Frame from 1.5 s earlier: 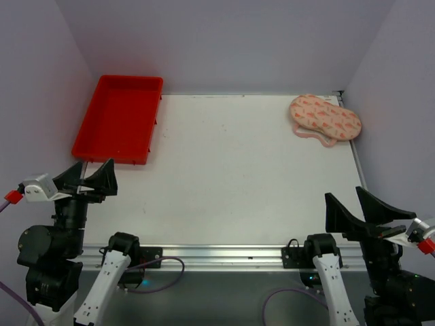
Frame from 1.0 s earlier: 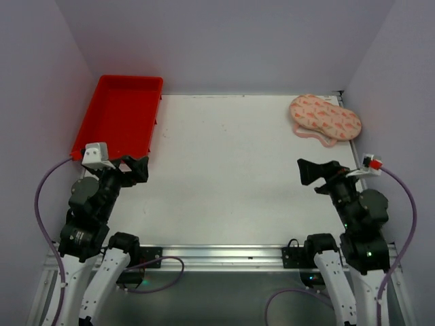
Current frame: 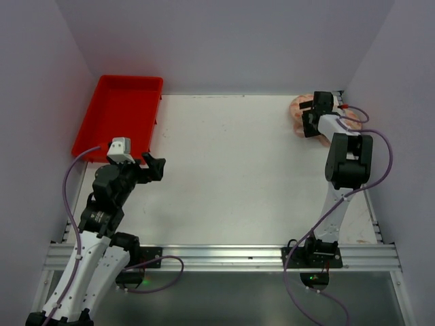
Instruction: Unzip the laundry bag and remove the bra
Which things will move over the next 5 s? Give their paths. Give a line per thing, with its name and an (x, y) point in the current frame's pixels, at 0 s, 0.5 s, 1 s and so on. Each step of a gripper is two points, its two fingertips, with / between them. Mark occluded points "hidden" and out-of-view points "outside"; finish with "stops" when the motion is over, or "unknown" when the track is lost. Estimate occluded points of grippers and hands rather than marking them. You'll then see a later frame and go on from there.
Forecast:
peach floral laundry bag: (325, 120) (277, 133) (229, 146) (196, 193) (185, 201) (181, 200) (187, 188) (196, 181) (198, 179) (204, 178) (212, 173)
robot's left gripper: (141, 160)/(164, 159) (140, 161)/(163, 159) (143, 164)/(166, 163) (152, 169)/(173, 169) (164, 185)/(182, 183) (174, 184)/(190, 179) (176, 159)/(191, 155) (177, 195)/(189, 186) (189, 203)/(199, 195) (202, 200)/(202, 200) (217, 183)/(217, 183)
robot's right gripper: (302, 108)/(305, 128) (296, 119)/(296, 119) (235, 161)/(235, 161) (229, 186)/(242, 184) (223, 219)/(237, 219) (211, 208)/(213, 209) (225, 194)/(225, 194) (227, 195)/(227, 195) (227, 194)/(227, 194) (228, 195)/(231, 196) (229, 203)/(240, 203)

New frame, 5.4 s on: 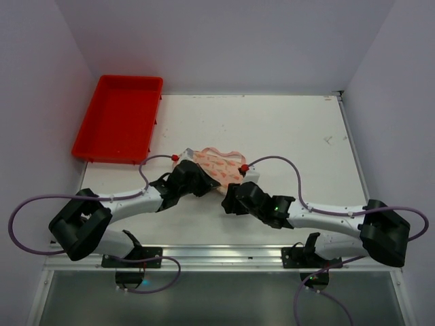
peach floral laundry bag: (212, 171) (212, 171) (212, 171) (218, 173) (221, 175) (225, 173) (228, 170) (229, 170) (233, 170) (230, 181) (229, 182)
robot's left gripper: (219, 184)/(219, 184) (220, 184)/(220, 184) (222, 185)/(222, 185) (223, 186)/(223, 186) (212, 187)/(212, 187) (196, 172)/(215, 169) (189, 197)/(204, 190) (204, 190)/(204, 190) (197, 165)/(208, 163) (180, 184)/(197, 176) (197, 185)/(197, 185)
robot's right gripper: (223, 203)/(233, 202) (226, 198)/(233, 198) (229, 198)/(229, 198) (236, 197)/(236, 197) (247, 200)/(247, 200) (213, 205)/(213, 205) (203, 201)/(203, 201) (218, 205)/(218, 205) (230, 198)/(230, 198) (200, 194)/(200, 194) (201, 197)/(201, 197)

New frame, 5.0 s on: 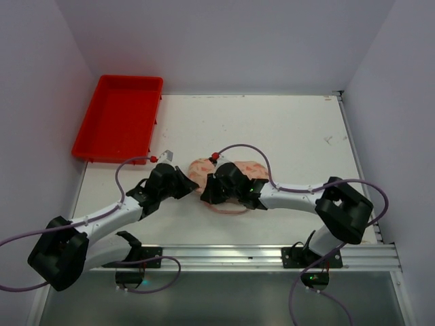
peach floral laundry bag: (229, 182) (222, 175) (215, 167) (211, 166) (213, 165) (224, 164) (226, 164) (224, 165) (221, 170) stops
robot's left gripper: (197, 185)/(197, 185) (188, 175)/(188, 175) (186, 158)/(205, 152) (191, 186)/(204, 180) (196, 181)/(196, 181) (193, 167)/(211, 162) (180, 194)/(196, 186) (195, 188)/(197, 186) (200, 198)/(200, 198) (185, 201)/(203, 194) (191, 162)/(205, 161)
robot's right gripper: (202, 197)/(202, 197) (249, 191)/(249, 191) (211, 197)/(211, 197) (197, 193)/(197, 193) (226, 200)/(226, 200) (224, 201)/(224, 201) (200, 196)/(200, 196) (201, 200)/(201, 200) (226, 198)/(226, 198) (238, 198)/(254, 196) (247, 192)/(264, 189)

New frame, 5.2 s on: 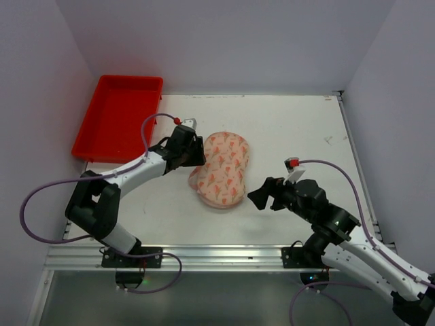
peach floral laundry bag: (222, 170) (223, 170) (223, 169) (231, 170) (242, 175) stops
pink bra: hidden hidden (224, 168) (224, 168) (224, 168) (224, 168) (224, 168) (225, 168) (229, 165) (234, 149) (217, 147)
white bra: hidden hidden hidden hidden hidden hidden hidden hidden hidden (238, 165) (238, 175)
robot's left gripper: (193, 161)/(205, 160) (201, 165)/(201, 165) (214, 156)/(214, 156) (274, 161)/(286, 164) (234, 160)/(257, 164) (197, 184)/(215, 184) (200, 186)/(213, 187) (205, 188)/(210, 188) (214, 182)/(214, 182) (229, 130)/(229, 130) (217, 142)/(217, 142)
robot's right gripper: (249, 194)/(266, 191) (249, 197)/(266, 194) (253, 196)/(270, 193) (276, 192)/(291, 192) (279, 191)/(295, 193) (259, 196)/(276, 198) (255, 196)/(271, 198) stops

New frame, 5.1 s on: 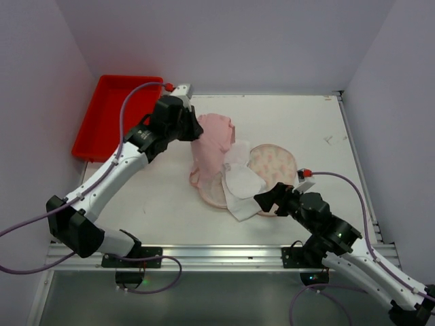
pink bra: (212, 147) (141, 86) (131, 106) (126, 122) stops
white bra: (239, 178) (239, 178) (239, 178) (239, 178) (239, 178) (239, 178) (240, 176) (201, 138) (138, 81) (124, 113) (122, 124)
robot's left gripper: (202, 130)/(202, 130) (129, 73)/(129, 73) (126, 102)/(126, 102) (113, 108)/(136, 104) (212, 173)/(233, 174) (225, 192)/(241, 192) (236, 187)/(236, 187) (196, 113)/(196, 113) (131, 76)/(131, 76) (120, 122)/(120, 122) (106, 135)/(130, 129)
robot's right gripper: (256, 197)/(271, 198) (251, 199)/(267, 200) (243, 202)/(260, 201) (241, 196)/(258, 195) (259, 190)/(275, 194) (264, 196)/(279, 201) (263, 197)/(279, 201) (263, 197)/(279, 201) (259, 200)/(276, 202) (250, 203)/(268, 204) (258, 177)/(279, 184)

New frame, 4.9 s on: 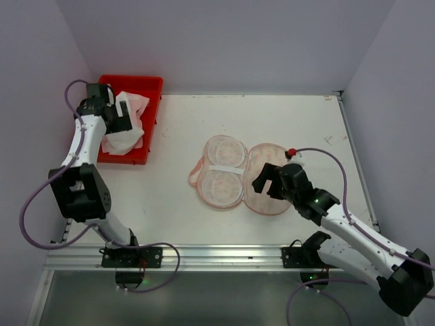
peach floral laundry bag: (245, 176) (245, 176) (242, 175) (228, 176) (225, 181) (225, 182) (233, 183) (235, 187) stops
robot's left gripper: (103, 134)/(127, 129) (178, 163)/(197, 163) (204, 179)/(207, 179) (190, 189)/(190, 189) (187, 193)/(187, 193) (185, 194)/(185, 194) (211, 196)/(212, 196) (218, 200)/(222, 200) (196, 195)/(216, 192) (164, 169)/(185, 162) (104, 148)/(131, 140)
robot's right gripper: (254, 183)/(274, 188) (281, 169)/(300, 183) (277, 173)/(295, 186) (263, 182)/(282, 192) (259, 184)/(273, 191) (264, 189)/(264, 189) (249, 172)/(249, 172) (220, 192)/(222, 192) (217, 180)/(231, 180) (277, 143)/(299, 150) (349, 160)/(373, 169)

